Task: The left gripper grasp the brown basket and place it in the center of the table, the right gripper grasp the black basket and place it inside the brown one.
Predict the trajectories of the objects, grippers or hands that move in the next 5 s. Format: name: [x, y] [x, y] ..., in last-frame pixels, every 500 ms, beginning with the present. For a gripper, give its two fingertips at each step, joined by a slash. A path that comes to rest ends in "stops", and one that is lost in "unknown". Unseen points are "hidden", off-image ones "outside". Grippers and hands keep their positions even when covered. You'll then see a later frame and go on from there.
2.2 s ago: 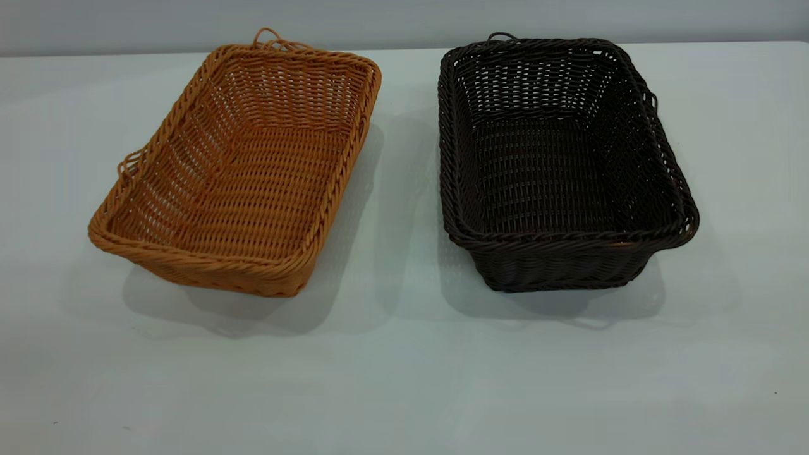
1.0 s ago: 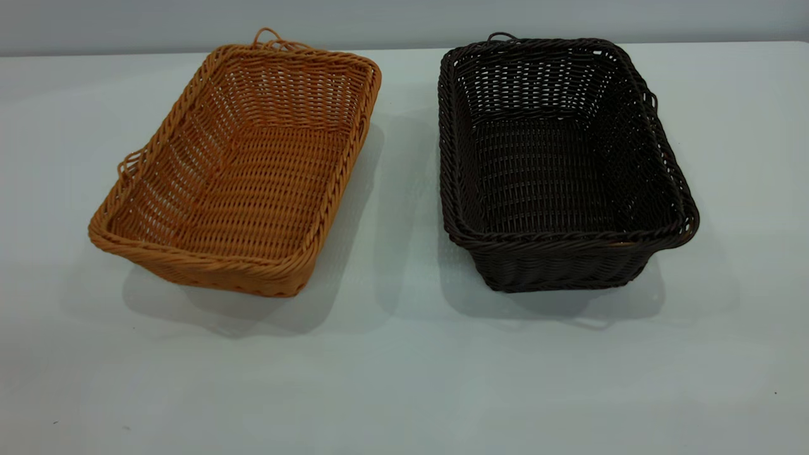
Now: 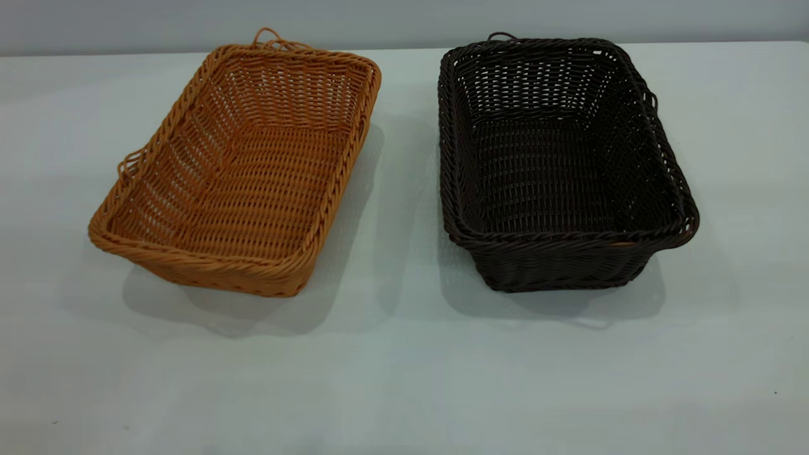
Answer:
brown wicker basket: [241, 169] [241, 169] [241, 169] [241, 169] [241, 169] [241, 169] [241, 169] [245, 174] [252, 182] [259, 191] [285, 198]
black wicker basket: [561, 164] [561, 164] [561, 164] [561, 164] [561, 164] [561, 164] [561, 164] [556, 144] [547, 106] [538, 69] [549, 48]
robot's left gripper: outside outside outside outside outside outside/[18, 30] [95, 107]/[148, 100] [171, 178]/[217, 175] [188, 179]/[201, 178] [198, 178]/[204, 178] [297, 170]/[298, 175]
robot's right gripper: outside [717, 170]/[780, 207] [482, 195]/[541, 247] [479, 196]/[511, 259] [532, 236]/[558, 292] [570, 247]/[591, 301] [559, 235]/[575, 281] [569, 235]/[585, 279] [577, 253]/[580, 261] [586, 182]/[589, 190] [630, 55]/[635, 62]

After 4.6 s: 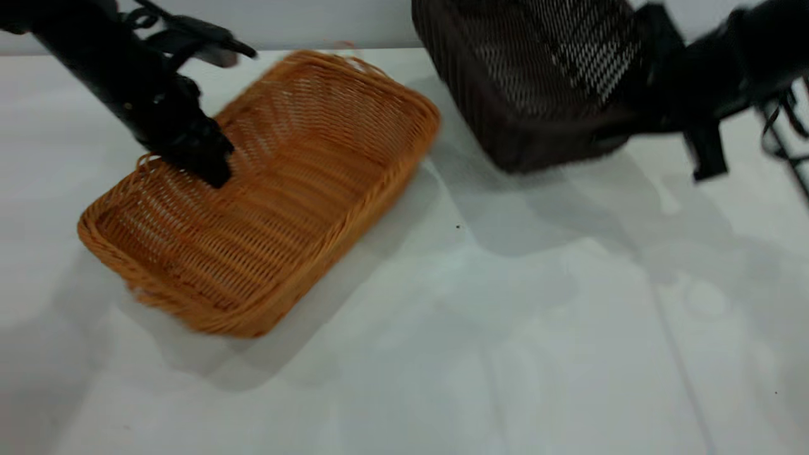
brown wicker basket: [260, 193] [294, 199] [328, 205] [355, 210] stops
black wicker basket: [536, 58] [554, 44] [572, 29] [585, 15] [551, 12] [391, 82] [332, 147] [342, 157] [352, 167] [358, 173] [358, 173]
robot's left gripper: [215, 177]/[219, 179] [329, 170]/[330, 176] [349, 163]/[349, 172] [372, 119]/[374, 159] outside/[379, 22] outside outside outside outside outside outside
robot's right gripper: [590, 133]/[593, 141] [650, 49]/[655, 55] [687, 46]/[693, 52] [690, 18]/[696, 24] outside/[695, 4] [537, 70]/[544, 73] [492, 147]/[500, 149] [498, 160]/[517, 163] [527, 154]/[574, 154] outside outside

